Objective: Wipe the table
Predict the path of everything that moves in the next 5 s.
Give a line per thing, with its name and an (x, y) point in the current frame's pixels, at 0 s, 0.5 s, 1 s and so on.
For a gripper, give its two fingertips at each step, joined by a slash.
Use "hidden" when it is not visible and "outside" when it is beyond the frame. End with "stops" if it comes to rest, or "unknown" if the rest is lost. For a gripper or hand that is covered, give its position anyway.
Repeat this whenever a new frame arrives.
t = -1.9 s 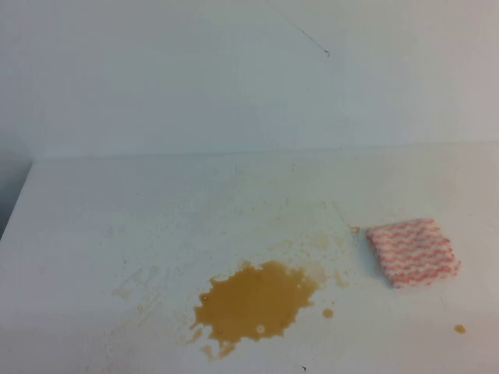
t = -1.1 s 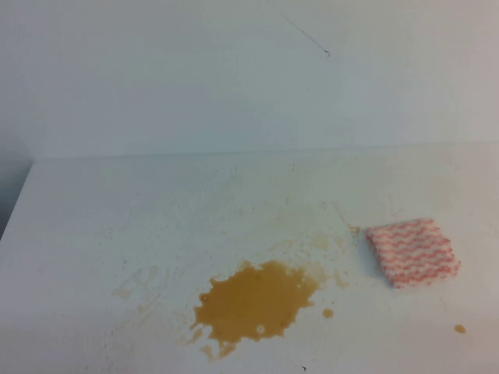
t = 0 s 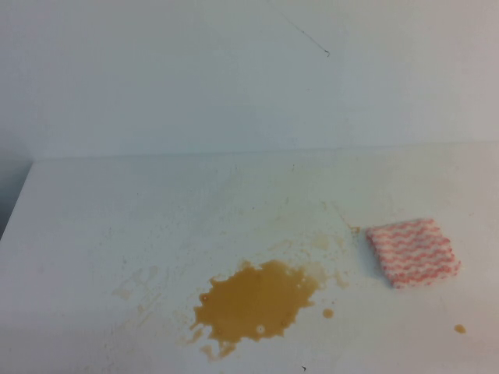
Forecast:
pink and white wavy cloth: (412, 252) (412, 252) (412, 252) (412, 252) (412, 252) (412, 252) (412, 252) (412, 252) (411, 252) (352, 271) (296, 289)
black robot gripper: outside outside outside outside outside outside (429, 217)/(436, 229) (404, 241)/(419, 251) (379, 265)/(401, 272) (322, 284)/(337, 295) (271, 294)/(276, 311)

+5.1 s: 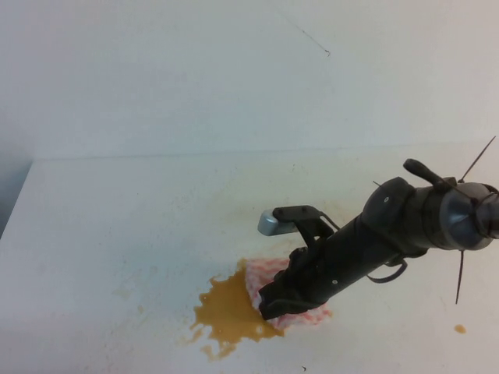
pink and white wavy cloth: (285, 293) (324, 273) (363, 254) (371, 266) (335, 325) (262, 310) (188, 295) (185, 271) (229, 242) (273, 212) (235, 267)
black robot gripper: (261, 295)/(265, 314) (310, 271)/(315, 288) (360, 247)/(364, 262) (365, 255)/(368, 270) (305, 312)/(303, 331) (238, 298)/(239, 315) (172, 285)/(174, 298) (172, 263)/(176, 274) (218, 234)/(221, 245) (263, 205)/(267, 216) (232, 261)/(237, 272)

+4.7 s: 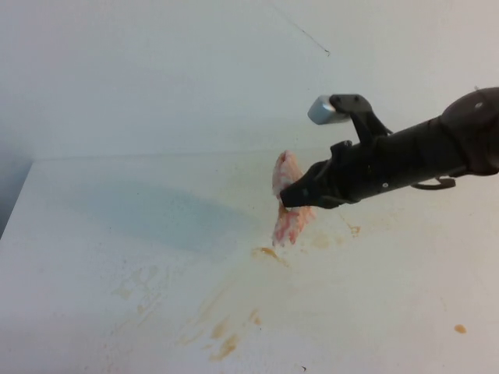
pink and white wavy cloth: (291, 200) (199, 311) (246, 298) (274, 255) (286, 186) (303, 176) (316, 216) (329, 257) (334, 273) stops
black robot gripper: (281, 194)/(285, 205) (198, 306)/(205, 317) (261, 279)/(266, 297) (293, 230)/(294, 244) (293, 168)/(295, 179) (320, 144)/(325, 156) (360, 154)/(368, 168) (400, 164)/(410, 179) outside outside outside

